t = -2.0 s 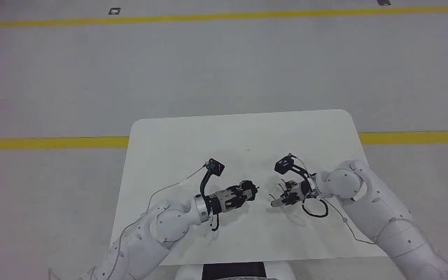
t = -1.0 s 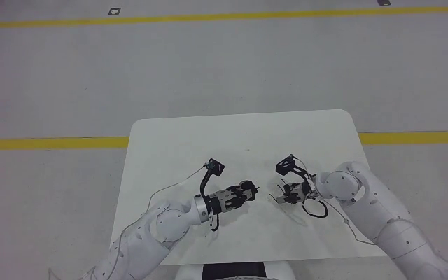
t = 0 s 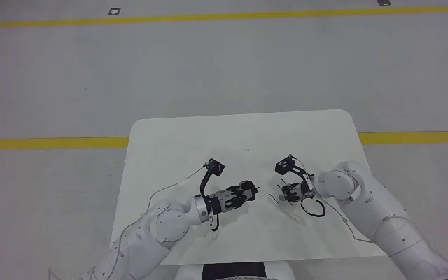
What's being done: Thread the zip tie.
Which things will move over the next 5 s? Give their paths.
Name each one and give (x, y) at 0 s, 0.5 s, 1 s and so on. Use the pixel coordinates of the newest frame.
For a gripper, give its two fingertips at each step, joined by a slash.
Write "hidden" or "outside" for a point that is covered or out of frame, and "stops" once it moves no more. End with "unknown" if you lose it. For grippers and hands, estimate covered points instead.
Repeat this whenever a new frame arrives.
black zip tie: (284, 195) (285, 195) (284, 188) (284, 182) (283, 173) (281, 170) (280, 167) (278, 164) (273, 166) (268, 169) (266, 170)
robot's right gripper: (279, 199)/(285, 195) (283, 196)/(283, 196) (283, 188)/(283, 188) (282, 183)/(283, 182) (281, 173)/(281, 173) (283, 162)/(283, 162) (281, 159)/(281, 159) (275, 163)/(276, 163) (271, 164)/(272, 164) (265, 169)/(265, 168) (264, 169)/(264, 169)

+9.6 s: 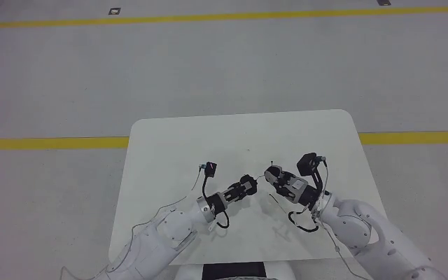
black zip tie: (266, 174) (269, 171) (274, 168) (272, 171) (273, 170) (273, 172) (273, 176) (273, 178) (273, 180) (274, 184) (277, 187)
black zip tie: (249, 184) (247, 185) (246, 186) (247, 188) (247, 188) (247, 188) (247, 188) (247, 188) (248, 189) (248, 190) (251, 196)
robot's left gripper: (256, 179)/(256, 179) (253, 178)/(253, 178) (253, 181)/(253, 181) (254, 184)/(254, 184) (254, 184)/(254, 183) (254, 184)/(254, 183) (254, 184)/(254, 183) (254, 184)/(254, 183) (254, 184)/(254, 183) (254, 184)/(254, 184) (258, 193)/(258, 193)
robot's right gripper: (264, 172)/(264, 172) (269, 168)/(270, 167) (271, 167)/(271, 166) (269, 171)/(269, 171) (269, 169)/(270, 169) (270, 170)/(271, 170) (271, 177)/(271, 177) (271, 177)/(271, 176) (270, 178)/(270, 178) (272, 184)/(272, 183) (274, 187)/(275, 186)

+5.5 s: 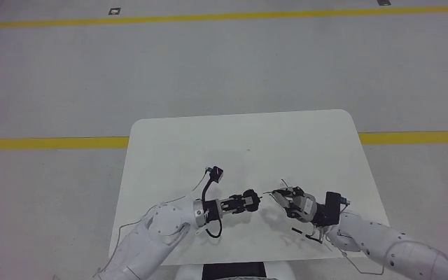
black zip tie: (276, 192) (274, 195) (273, 195) (273, 195) (273, 195) (273, 196) (274, 196) (281, 194) (285, 193) stops
robot's right gripper: (274, 192)/(274, 191) (272, 196)/(272, 195) (271, 195)/(271, 194) (272, 195)/(272, 194) (272, 197)/(272, 196) (272, 197)/(272, 196) (270, 198)/(270, 197) (284, 194)/(284, 193) stops

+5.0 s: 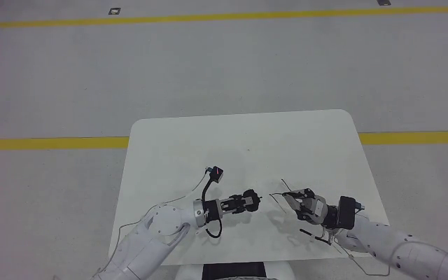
black zip tie: (285, 193) (285, 193) (284, 193) (282, 201) (281, 209) (279, 209) (276, 207) stops
robot's left gripper: (260, 197)/(260, 197) (260, 201)/(260, 201) (257, 206)/(257, 206) stops
robot's right gripper: (285, 194)/(285, 193) (285, 194)/(285, 193) (284, 193)/(284, 192) (287, 208)/(287, 207) (279, 211)/(280, 210) (278, 212)/(278, 211) (274, 209)/(274, 207) stops

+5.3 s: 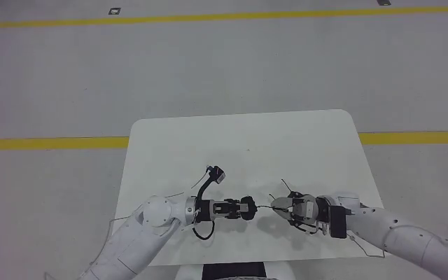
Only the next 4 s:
black zip tie: (274, 207) (274, 208) (273, 209) (270, 209) (267, 209) (265, 209) (264, 208) (261, 208) (259, 207)
robot's right gripper: (273, 209)/(273, 208) (272, 210)/(272, 209) (273, 210)/(273, 209) (270, 211)/(270, 210) (266, 209)/(266, 208) (262, 211)/(262, 210) (264, 208)/(264, 207) (262, 210)/(262, 209) (267, 218)/(268, 196)

